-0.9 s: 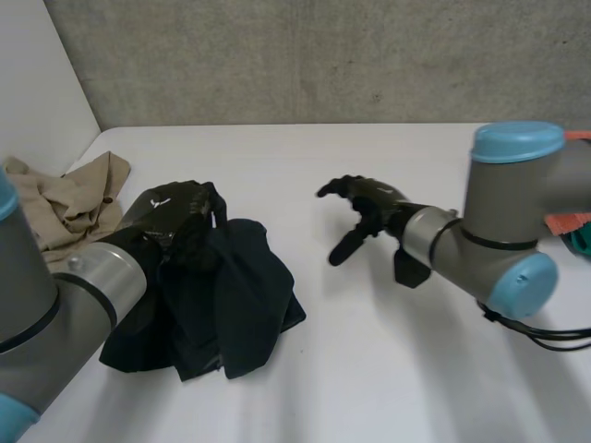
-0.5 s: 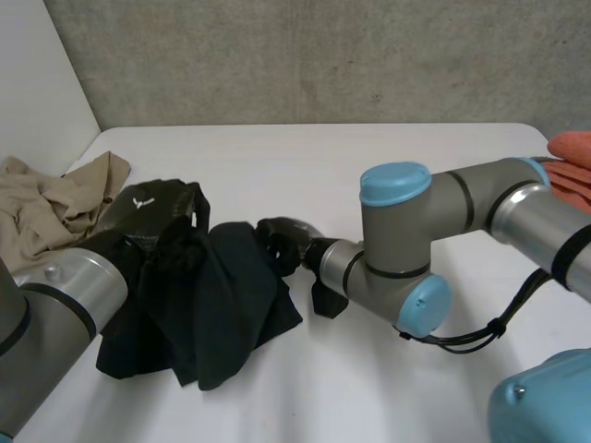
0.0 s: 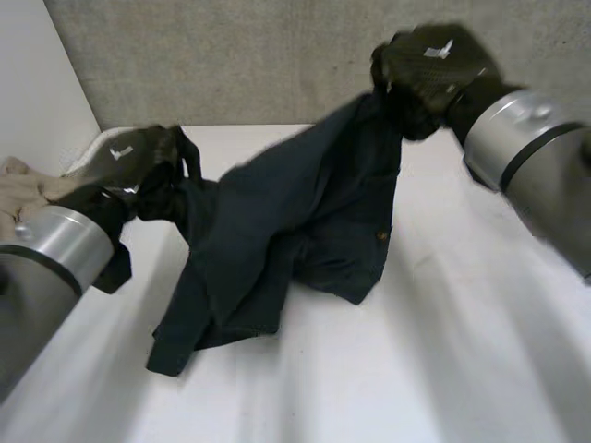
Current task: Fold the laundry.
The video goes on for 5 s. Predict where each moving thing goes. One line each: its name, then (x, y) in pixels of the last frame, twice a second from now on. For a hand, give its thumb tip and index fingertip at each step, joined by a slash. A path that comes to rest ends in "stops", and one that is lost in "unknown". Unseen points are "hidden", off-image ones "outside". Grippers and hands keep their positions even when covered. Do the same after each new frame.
dark navy shorts: (284, 231) (275, 267) (267, 284) (259, 273) (243, 215) (259, 228) (273, 253) (270, 252) (265, 250) (285, 259) (294, 172)
left robot hand: (183, 212)/(197, 183) (160, 255)/(169, 188) (165, 296)/(175, 243) (171, 252)/(182, 229) (111, 106)/(120, 83) (128, 91)/(125, 32) (191, 287)/(196, 204) (215, 375)/(235, 312) (212, 353)/(231, 309) (175, 279)/(187, 252) (154, 102)/(164, 83)
right robot hand: (395, 118)/(379, 92) (390, 226)/(356, 156) (368, 277)/(339, 218) (356, 227)/(333, 187) (397, 106)/(376, 67) (392, 105)/(380, 38) (395, 239)/(375, 171) (390, 292)/(365, 242) (373, 272)/(350, 227) (429, 252)/(406, 218) (442, 124)/(425, 94)

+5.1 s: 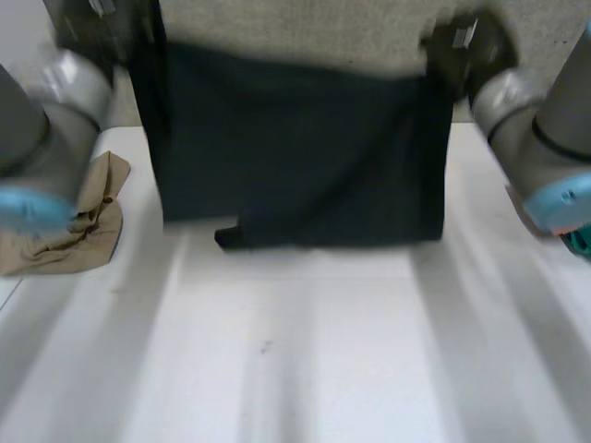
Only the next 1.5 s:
dark navy shorts: (295, 150) (295, 175) (294, 201) (294, 216)
left robot hand: (151, 63)/(161, 44) (159, 156)/(169, 121) (168, 249)/(176, 197) (174, 305)/(181, 243)
right robot hand: (441, 93)/(426, 63) (430, 160)/(410, 120) (419, 227)/(394, 178) (412, 268)/(384, 212)

